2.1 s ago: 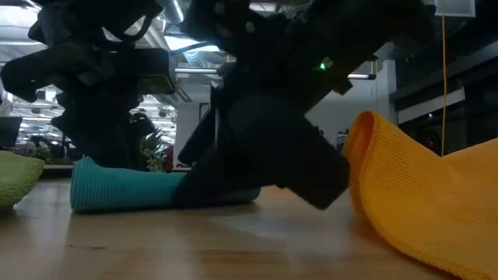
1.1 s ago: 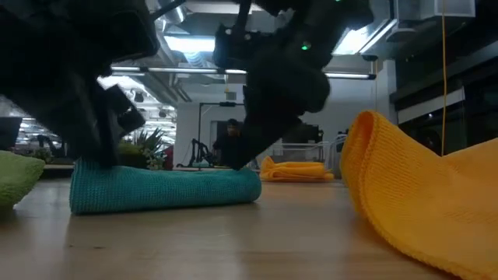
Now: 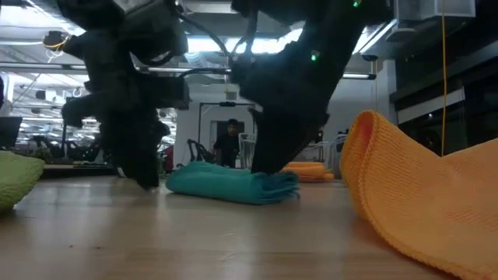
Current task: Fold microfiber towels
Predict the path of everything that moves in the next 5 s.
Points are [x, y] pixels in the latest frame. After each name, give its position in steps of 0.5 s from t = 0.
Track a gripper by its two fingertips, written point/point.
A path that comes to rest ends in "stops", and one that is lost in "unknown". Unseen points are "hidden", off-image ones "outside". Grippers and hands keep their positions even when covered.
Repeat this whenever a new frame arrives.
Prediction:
teal microfiber towel: [232, 184] [232, 184] [245, 182] [239, 184] [234, 186] [234, 186] [243, 185] [259, 185] [265, 184] [267, 177] [279, 92]
orange microfiber towel: [432, 196] [432, 196] [432, 196] [433, 199] [434, 202] [434, 203] [432, 203] [430, 203] [430, 202] [425, 199] [420, 203]
robot's left gripper: [154, 185]/[150, 186] [171, 153]/[166, 150] [196, 177]/[193, 178] [205, 169]/[203, 170] [193, 162]/[189, 161] [192, 165]/[189, 165] [204, 194]/[201, 194] [223, 194]/[221, 193] [232, 193]/[230, 193] [226, 189]/[225, 188] [179, 91]/[176, 88]
robot's right gripper: [253, 183]/[266, 175] [281, 155]/[282, 144] [274, 181]/[280, 171] [279, 186]/[289, 178] [292, 179]/[270, 147] [285, 207]/[256, 169] [288, 215]/[256, 178] [284, 214]/[254, 176] [282, 213]/[259, 185] [272, 199]/[271, 197] [279, 98]/[279, 97]

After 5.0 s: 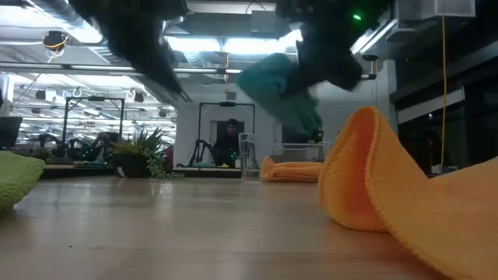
teal microfiber towel: [279, 92] [296, 128] [297, 142] [294, 155] [294, 158] stops
lime green microfiber towel: [14, 179] [14, 179] [14, 179] [14, 179] [14, 179] [14, 179] [14, 179] [14, 179] [14, 179] [85, 181] [155, 182]
robot's left gripper: [179, 91]/[176, 88] [170, 76]/[167, 72] [169, 81]/[166, 79] [166, 83]/[164, 81] [167, 82]/[165, 80] [167, 83]/[164, 80] [167, 83]/[164, 80] [166, 83]/[164, 80] [146, 81]/[141, 74] outside [142, 207]/[140, 207]
robot's right gripper: [279, 98]/[279, 97] [290, 126]/[290, 125] [290, 141]/[291, 140] [278, 141]/[285, 139] [278, 146]/[288, 147] [283, 163]/[293, 164] [284, 113]/[292, 115] [315, 58]/[318, 62] [383, 93]/[376, 102] [335, 101]/[335, 108] [348, 99]/[345, 110]

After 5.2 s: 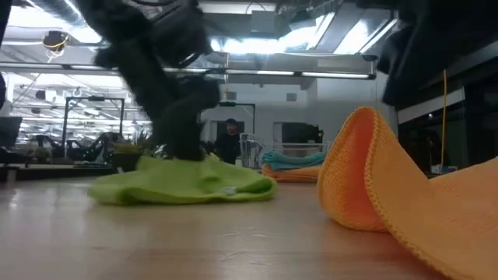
lime green microfiber towel: [184, 183] [197, 183] [199, 183] [199, 183] [199, 183] [200, 183] [200, 183] [200, 183] [200, 183] [234, 177] [247, 176]
orange microfiber towel: [420, 203] [477, 180] [489, 176] stops
robot's left gripper: [206, 175]/[209, 175] [269, 88]/[272, 84] [241, 99]/[243, 96] [164, 124]/[163, 120] [147, 118]/[144, 115] [145, 114]/[142, 112] [151, 114]/[148, 112] [156, 112]/[154, 111] [158, 113]/[156, 111] [178, 105]/[175, 104] [197, 128]/[193, 131]
robot's right gripper: [400, 90]/[385, 107] outside outside [298, 139]/[300, 143] [221, 188]/[233, 187] [211, 176]/[225, 177] [205, 163]/[221, 167] [206, 180]/[223, 184] [209, 178]/[210, 179] [298, 136]/[298, 136] [349, 148]/[349, 148]

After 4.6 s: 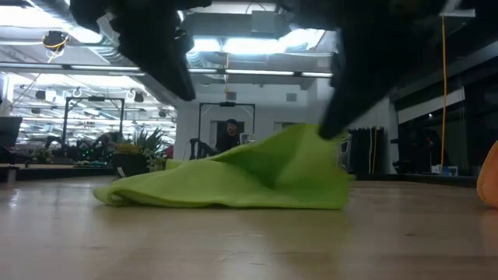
lime green microfiber towel: [243, 176] [248, 177] [254, 177] [254, 177] [254, 177] [240, 185] [240, 185] [240, 185] [241, 183] [243, 132] [231, 86]
robot's left gripper: [192, 100]/[188, 99] [187, 139]/[181, 145] [191, 163]/[183, 175] [197, 166]/[192, 173] [195, 169]/[195, 169] [195, 169]/[195, 169] [194, 169]/[194, 169] [194, 169]/[194, 169] [195, 169]/[195, 169] [173, 87]/[173, 87] outside
robot's right gripper: [320, 141]/[320, 141] [348, 147]/[348, 147] [347, 147]/[347, 147] [349, 148]/[349, 148] [350, 148]/[348, 149] [359, 161]/[357, 165] [347, 195]/[336, 189] [348, 212]/[340, 204] [342, 198]/[342, 197] [321, 58]/[321, 58] outside

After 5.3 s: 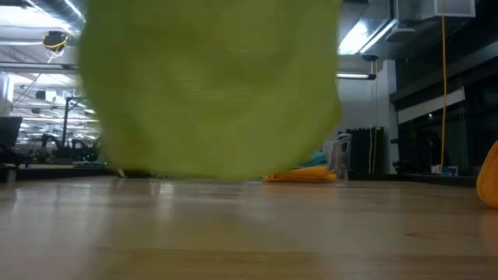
lime green microfiber towel: [212, 72] [216, 41] [183, 97] [217, 96] [208, 96] [187, 142] [186, 160] [185, 163] [180, 170] [173, 180] [170, 186]
robot's left gripper: outside outside outside [165, 13]/[165, 13] outside outside [105, 103]/[105, 103] [103, 115]/[103, 115] [81, 120]/[81, 120] [47, 151]/[45, 152] [28, 120]/outside
robot's right gripper: outside outside outside [286, 27]/[286, 27] outside [307, 9]/[307, 9] [277, 113]/[277, 113] [272, 122]/[272, 122] [287, 149]/[287, 149] [297, 164]/[296, 162] [313, 131]/[306, 128]

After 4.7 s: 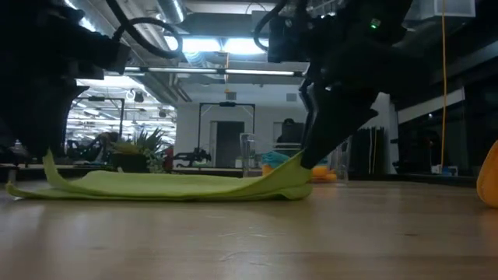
lime green microfiber towel: [170, 185] [170, 186] [170, 186] [161, 187] [141, 189] [117, 196] [107, 201] stops
robot's left gripper: [50, 149]/[37, 155] [60, 81]/[39, 84] [106, 70]/[99, 70] [118, 98]/[111, 92] [121, 97]/[114, 91] [120, 97]/[114, 91] [114, 94]/[106, 87] [113, 94]/[104, 86] [112, 95]/[104, 86] [114, 93]/[107, 85] [123, 91]/[117, 84]
robot's right gripper: [304, 169]/[301, 165] [318, 105]/[311, 102] [264, 127]/[269, 125] [192, 120]/[207, 126] [149, 183]/[168, 186] [79, 233]/[87, 228] [123, 170]/[118, 181] [267, 120]/[258, 129] [313, 113]/[304, 115] [197, 123]/[207, 130] [135, 171]/[154, 173]

